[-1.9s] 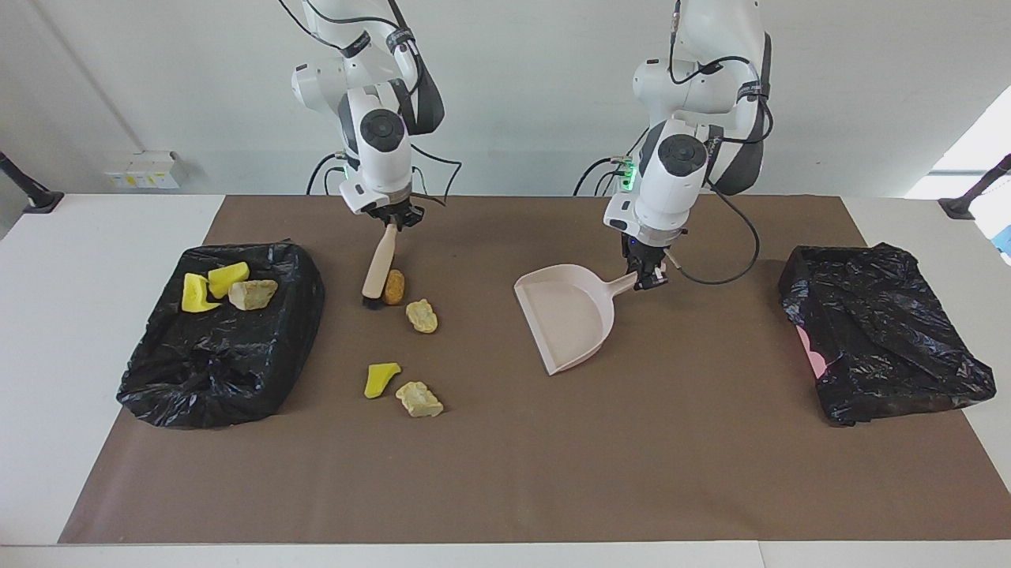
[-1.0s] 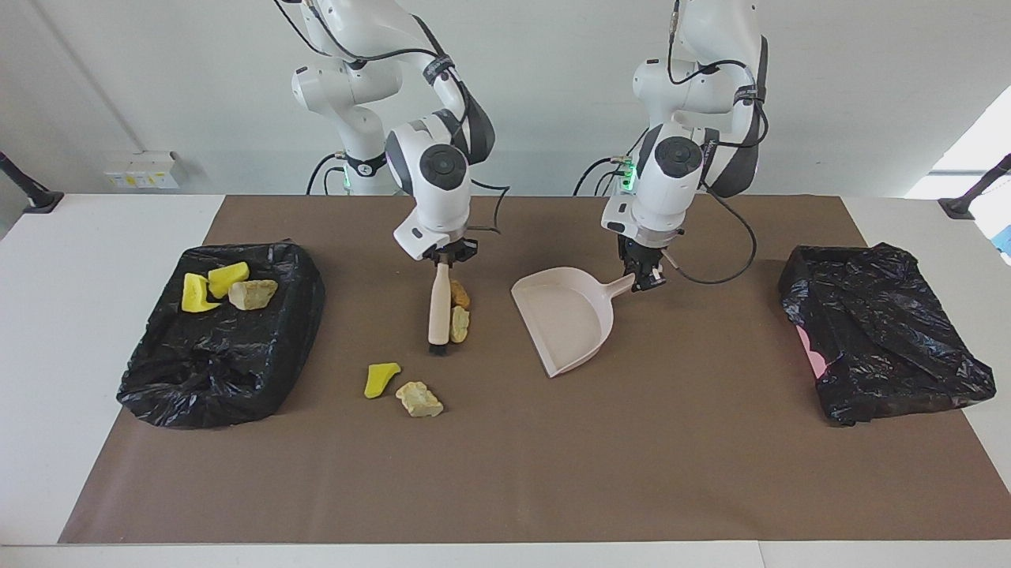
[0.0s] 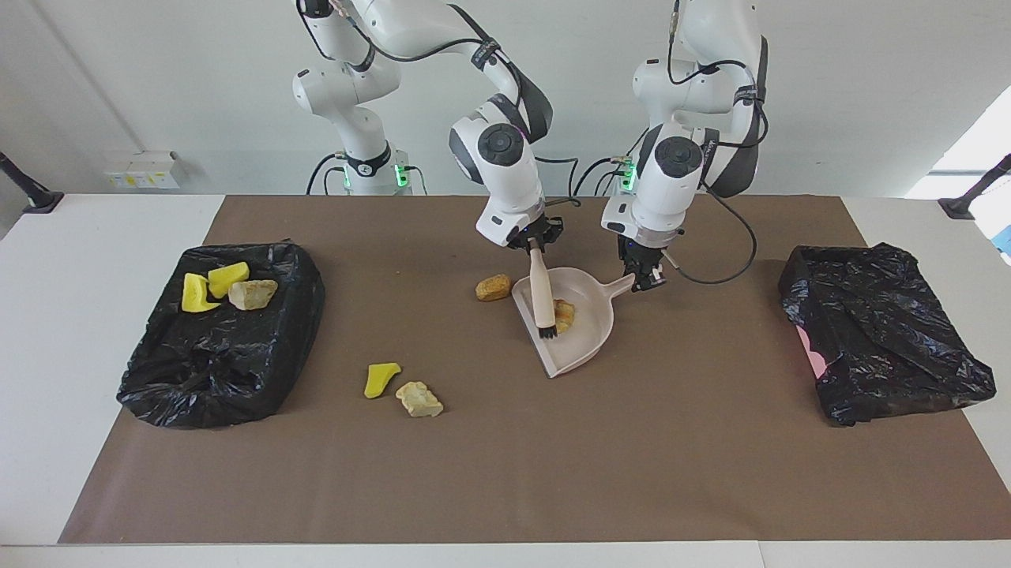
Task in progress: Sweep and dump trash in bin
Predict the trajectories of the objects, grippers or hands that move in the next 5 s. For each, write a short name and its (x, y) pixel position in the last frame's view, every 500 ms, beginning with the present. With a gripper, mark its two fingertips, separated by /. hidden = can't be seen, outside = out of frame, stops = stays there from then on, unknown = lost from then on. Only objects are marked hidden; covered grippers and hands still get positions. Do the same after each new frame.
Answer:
beige hand brush: (540, 287) (476, 290) (392, 320) (370, 350) (373, 382) (417, 381) (472, 354) (530, 309) (500, 273) (473, 260) (473, 258)
pink dustpan: (569, 316) (566, 308) (559, 300) stops
small bread piece: (562, 316) (556, 307) (549, 298) (549, 297) (550, 297) (550, 297) (553, 297) (565, 294) stops
yellow sponge scrap: (381, 379) (381, 379) (381, 379) (381, 379) (392, 376) (430, 367) (483, 341) (538, 299) (537, 291) stops
large bread piece: (419, 399) (419, 399) (419, 399) (419, 399) (425, 400) (451, 399) (500, 373) (549, 327) (553, 325) stops
robot's right gripper: (523, 236)/(535, 234) (468, 243)/(481, 242) (382, 279)/(396, 280) (351, 312)/(364, 313) (359, 339)/(372, 339) (409, 335)/(421, 333) (477, 306)/(487, 302) (505, 271)/(516, 266) (470, 230)/(482, 226) (458, 220)/(469, 219) (467, 226)/(478, 227)

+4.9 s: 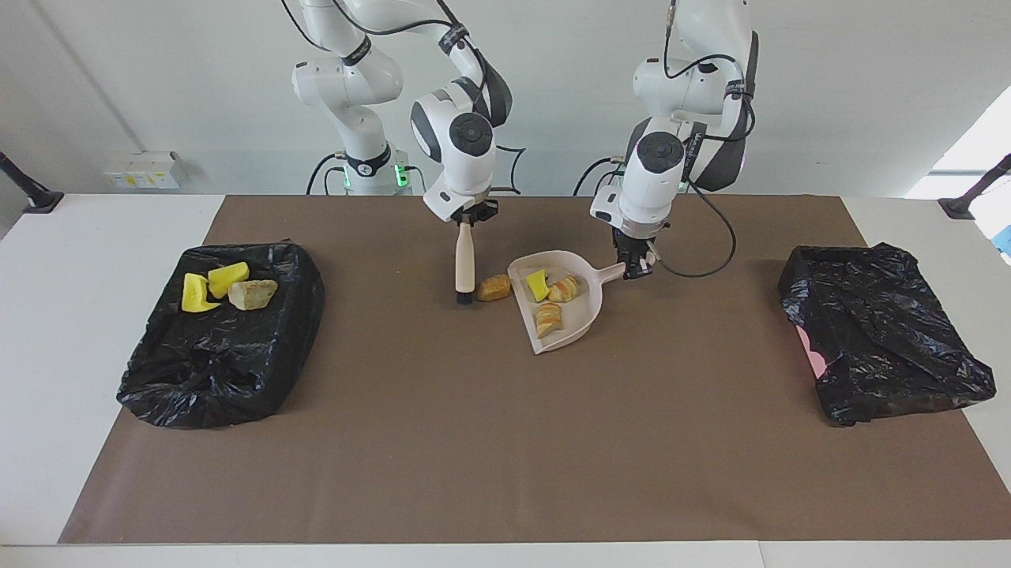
beige hand brush: (464, 257) (505, 263) (516, 267) (490, 249) (515, 241) (519, 235) stops
pink dustpan: (559, 297) (560, 297) (562, 300) (594, 327) (665, 347) (794, 341) (882, 316) (943, 305) (959, 289) (964, 275) (952, 284)
brown oval nugget: (493, 287) (528, 282) (537, 279) (560, 319) (622, 350) (747, 349) (834, 314) (890, 303) (886, 298) (856, 305) (850, 308)
small bread piece: (564, 289) (566, 289) (572, 290) (598, 315) (657, 334) (773, 329) (865, 300) (929, 290) (924, 281) (891, 286) (875, 289)
yellow sponge scrap: (536, 284) (548, 282) (556, 281) (578, 313) (635, 334) (752, 328) (842, 297) (901, 286) (897, 279) (865, 286) (855, 292)
large bread piece: (548, 319) (549, 320) (551, 322) (598, 354) (674, 375) (808, 370) (895, 341) (948, 330) (931, 323) (899, 331) (899, 331)
robot's left gripper: (622, 267)/(627, 278) (622, 267)/(628, 278) (622, 267)/(631, 276) (638, 274)/(651, 281) (700, 277)/(716, 281) (786, 265)/(804, 269) (889, 237)/(907, 242) (985, 232)/(1006, 237) outside outside outside
robot's right gripper: (461, 224)/(471, 224) (510, 233)/(521, 233) (505, 223)/(516, 223) (483, 210)/(494, 211) (511, 210)/(521, 209) (507, 210)/(524, 209) (500, 207)/(537, 206) (461, 200)/(503, 204) (413, 207)/(461, 211) (347, 208)/(398, 215) (315, 213)/(368, 218)

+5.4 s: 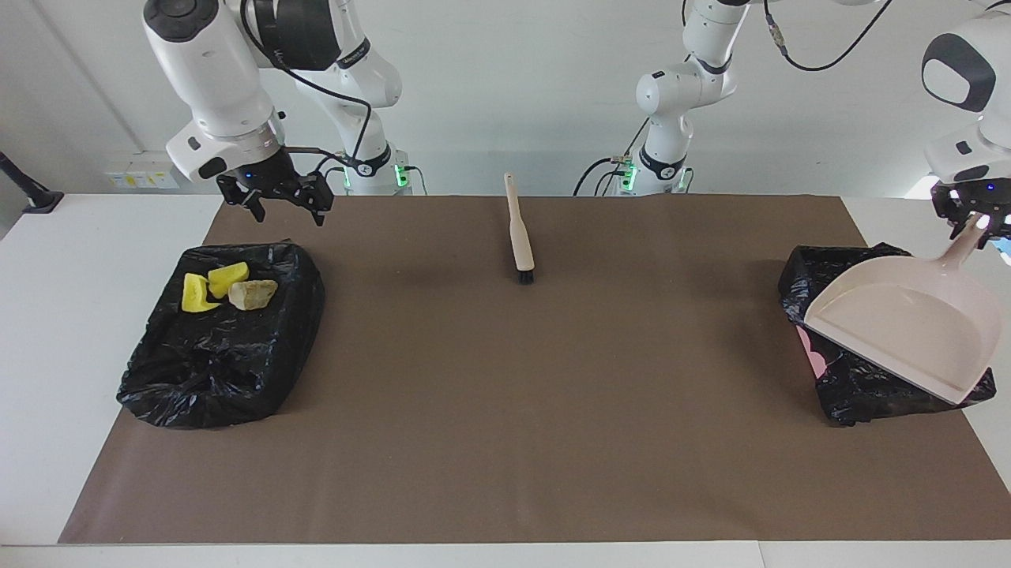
pink dustpan: (912, 319) (819, 340) (623, 345) (560, 355) (521, 358) (512, 355) stops
robot's left gripper: (956, 236)/(979, 244) (752, 256)/(771, 259) (607, 268)/(623, 269) (528, 293)/(543, 294) (514, 291)/(529, 292) (500, 289)/(514, 289) (494, 294)/(524, 294) (561, 301)/(603, 293) (651, 289)/(697, 285) (725, 260)/(775, 263) (776, 204)/(832, 207)
robot's right gripper: (263, 218)/(318, 222) (207, 216)/(263, 222) (208, 210)/(265, 216) (210, 199)/(266, 204) stops

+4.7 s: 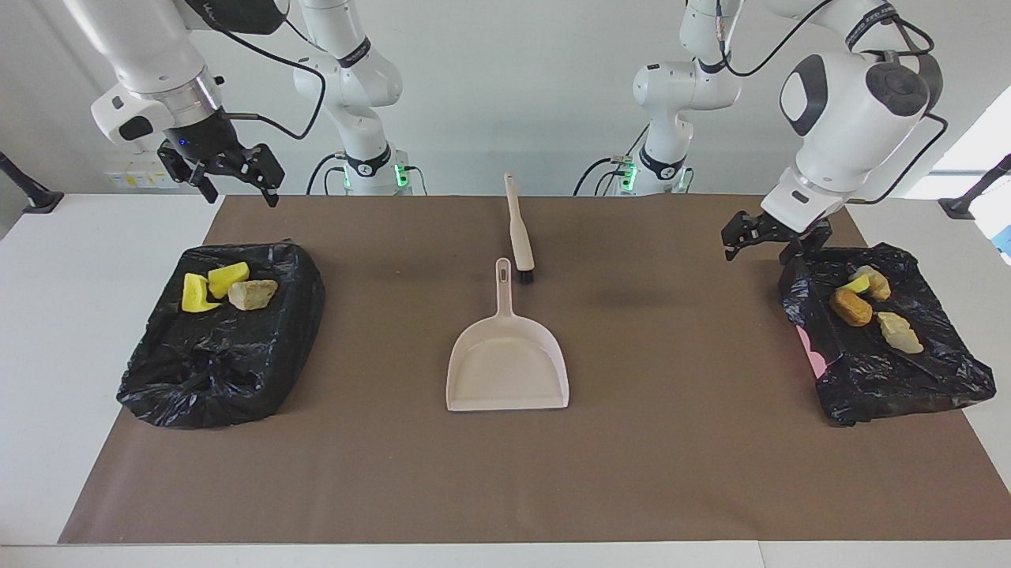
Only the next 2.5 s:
robot's left gripper: (754, 242)/(806, 246) (781, 183)/(839, 185) (777, 178)/(834, 180) (783, 174)/(840, 176) stops

